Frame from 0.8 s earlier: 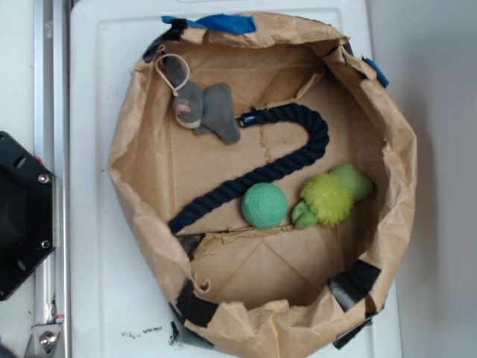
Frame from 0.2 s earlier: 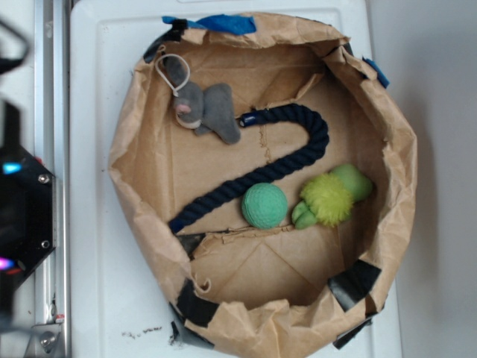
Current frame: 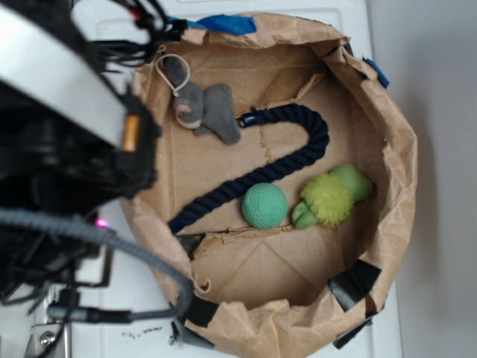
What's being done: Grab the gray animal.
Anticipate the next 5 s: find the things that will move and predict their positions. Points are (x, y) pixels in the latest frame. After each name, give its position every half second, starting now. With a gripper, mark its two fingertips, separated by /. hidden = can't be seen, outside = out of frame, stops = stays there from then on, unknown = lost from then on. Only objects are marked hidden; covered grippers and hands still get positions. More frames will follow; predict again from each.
gray plush animal: (203, 106) hidden hidden hidden (203, 106) (203, 106) (203, 106) (203, 106) (203, 106) (205, 111) (209, 121)
robot's right gripper: (117, 125)/(106, 233) (188, 105)/(167, 187) (217, 109)/(203, 176) (222, 106)/(212, 169) (216, 84)/(217, 151) (210, 71)/(216, 140) (211, 74)/(217, 140) (203, 74)/(211, 139) (205, 73)/(212, 139) (205, 73)/(213, 138) (214, 72)/(222, 130)

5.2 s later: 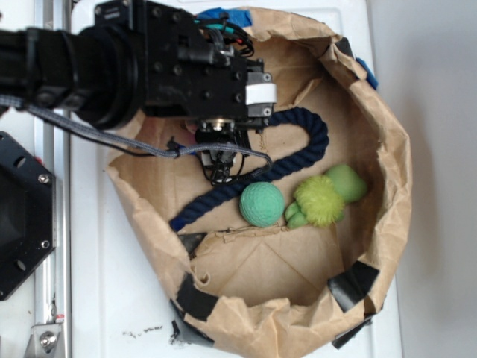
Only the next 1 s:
gray plush animal: (209, 122) (207, 135) (217, 162)
robot's right gripper: (214, 75)/(222, 128) (205, 90)/(213, 141) (230, 138)/(241, 207)

